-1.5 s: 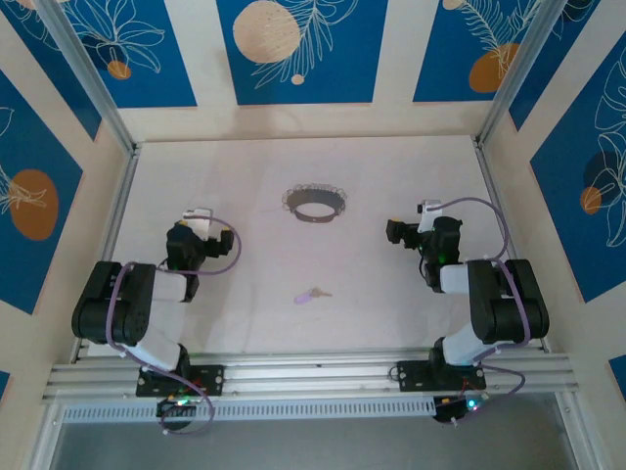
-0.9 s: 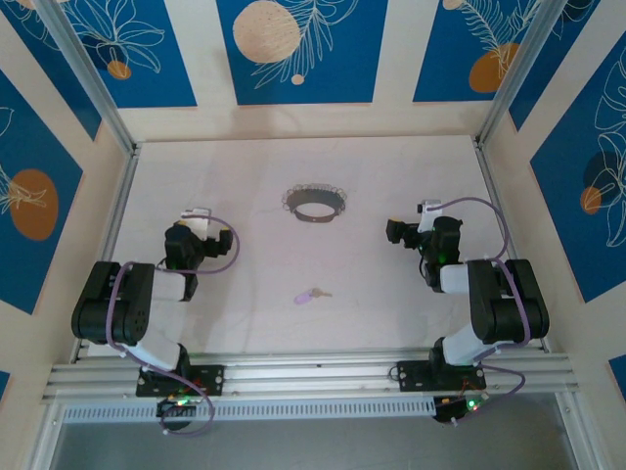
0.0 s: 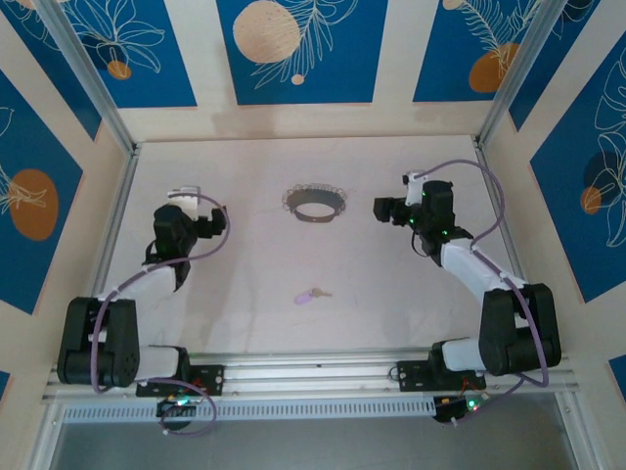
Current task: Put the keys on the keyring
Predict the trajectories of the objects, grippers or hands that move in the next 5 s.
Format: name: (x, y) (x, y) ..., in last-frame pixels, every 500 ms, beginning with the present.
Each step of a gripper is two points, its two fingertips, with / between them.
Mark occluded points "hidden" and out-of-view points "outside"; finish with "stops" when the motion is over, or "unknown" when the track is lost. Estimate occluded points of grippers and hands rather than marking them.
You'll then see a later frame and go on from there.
metal key organizer with rings: (314, 203) (314, 203) (314, 203) (314, 203) (313, 207) (311, 222) (309, 232) stops
robot's left gripper: (184, 204)/(218, 206) (196, 193)/(229, 189) (237, 209)/(268, 209) (235, 209)/(267, 210) (221, 206)/(255, 205) (218, 208)/(253, 208) (227, 213)/(260, 212) (234, 205)/(267, 205) (225, 202)/(260, 202) (236, 202)/(269, 203) (238, 204)/(271, 205)
robot's right gripper: (379, 200)/(405, 198) (328, 204)/(351, 201) (303, 211)/(323, 209) (301, 213)/(320, 210) (299, 220)/(317, 217) (292, 242)/(310, 238) (295, 226)/(315, 223) (327, 250)/(345, 253) (324, 248)/(337, 251) (325, 242)/(336, 245) (323, 240)/(334, 243)

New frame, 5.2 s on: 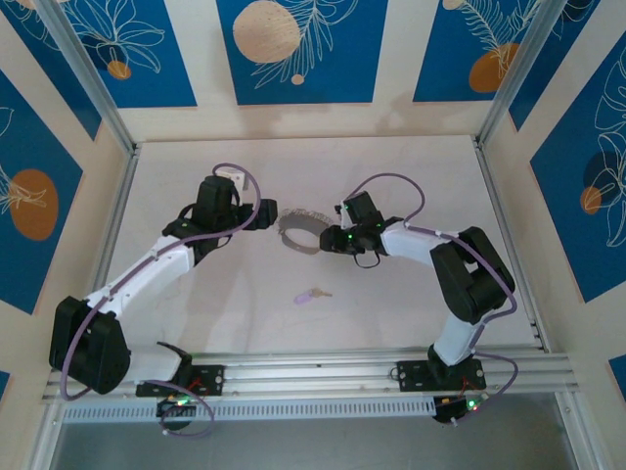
robot's left gripper: (239, 205)/(272, 206) (244, 207)/(276, 207) (248, 209)/(280, 209) (265, 214)/(293, 222) (295, 219)/(319, 242) (301, 211)/(320, 235) (316, 233)/(323, 246) (318, 246)/(321, 256) (317, 253)/(320, 261) (317, 250)/(319, 257) (323, 244)/(324, 248)
robot's right gripper: (322, 243)/(333, 244) (320, 241)/(331, 238) (319, 248)/(328, 243) (337, 232)/(350, 230) (358, 252)/(388, 258) (375, 255)/(405, 264) (368, 258)/(395, 268) (367, 252)/(392, 263) (367, 250)/(391, 262) stops

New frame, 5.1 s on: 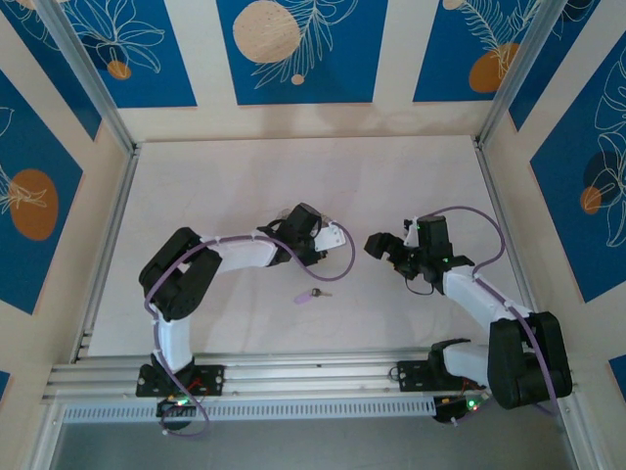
metal key organizer with rings: (308, 231) (308, 231) (308, 231) (308, 231) (308, 231) (308, 231) (307, 231) hidden (319, 230) (330, 232) (336, 230)
robot's left gripper: (324, 244)/(325, 248) (324, 246)/(326, 254) (323, 248)/(326, 256) (325, 243)/(327, 251) (325, 242)/(328, 249) (326, 242)/(328, 249) (327, 244)/(327, 244) (327, 237)/(327, 237) (334, 226)/(334, 227) (337, 221)/(337, 221) (335, 208)/(335, 209)
robot's right gripper: (367, 246)/(389, 259) (367, 243)/(389, 257) (368, 243)/(389, 257) (368, 242)/(388, 256) (368, 242)/(389, 256) (369, 241)/(389, 255) (369, 241)/(388, 255) (367, 239)/(388, 255) (370, 228)/(386, 240) (358, 226)/(359, 227) (349, 199)/(349, 199)

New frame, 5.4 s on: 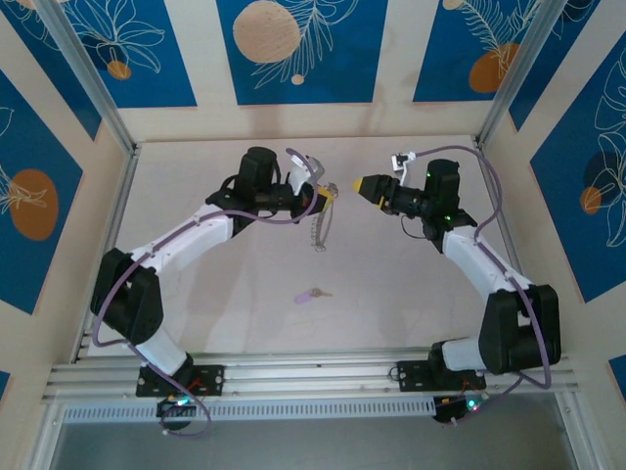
metal key organizer with rings: (324, 216) (331, 216) (338, 216) (344, 217) (342, 215) (336, 216) (336, 219) (335, 220) (331, 220) stops
robot's left gripper: (331, 198)/(331, 198) (336, 190)/(336, 190) (338, 188)/(338, 189) (339, 188)/(339, 188) (339, 189)/(339, 189) (338, 190)/(338, 190) (339, 190)/(339, 190) (339, 190)/(339, 190) (327, 182)/(331, 189) (306, 176)/(319, 189) (302, 175)/(316, 187)
robot's right gripper: (353, 185)/(362, 191) (353, 186)/(358, 184) (346, 191)/(350, 188) (344, 190)/(348, 188) (343, 185)/(346, 183) (339, 189)/(341, 188) (341, 188)/(343, 187) (343, 188)/(343, 188) (346, 185)/(346, 185) (339, 190)/(339, 190) (343, 187)/(344, 187)

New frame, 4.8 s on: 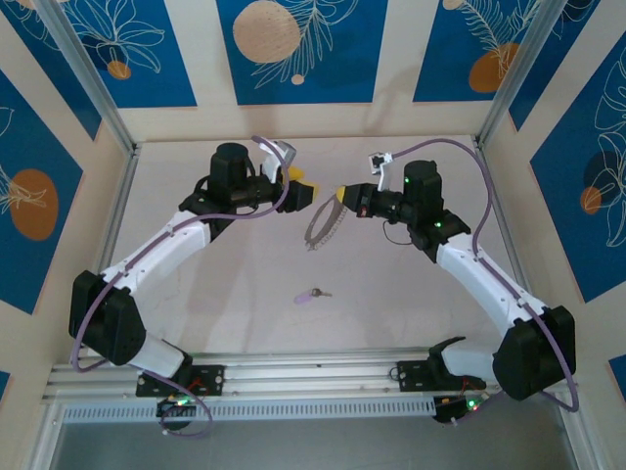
metal key organizer with rings: (326, 218) (335, 219) (340, 207) (334, 210) (328, 214) (326, 213) (324, 213) (321, 215) (321, 215) (327, 211) (327, 219)
robot's left gripper: (303, 175)/(317, 187) (302, 177)/(317, 187) (294, 177)/(312, 186) (292, 184)/(306, 193) (300, 192)/(307, 202) (313, 179)/(317, 186) (317, 177)/(320, 182) (318, 177)/(321, 182) (321, 180)/(323, 183) (324, 184)/(324, 184) (323, 192)/(323, 192)
robot's right gripper: (338, 192)/(338, 192) (348, 190)/(349, 190) (347, 184)/(347, 184) (350, 193)/(350, 193) (340, 184)/(340, 184) (339, 182)/(339, 181) (334, 182)/(334, 182) (329, 184)/(329, 184) (327, 185)/(327, 185) (327, 185)/(327, 185) (354, 179)/(357, 175)

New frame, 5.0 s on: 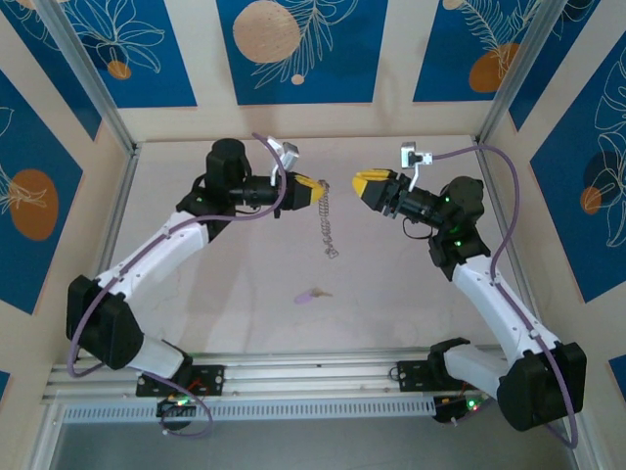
robot's left gripper: (323, 192)/(323, 192) (320, 193)/(320, 193) (320, 195)/(320, 195) (321, 193)/(321, 193) (321, 192)/(321, 192) (315, 176)/(320, 191) (304, 169)/(311, 183) (308, 175)/(312, 187) (312, 174)/(313, 183) stops
robot's right gripper: (354, 180)/(357, 175) (336, 191)/(338, 186) (329, 193)/(330, 189) (325, 194)/(326, 191) (323, 192)/(323, 192) (324, 188)/(324, 188) (324, 189)/(324, 188) (325, 186)/(325, 185) stops

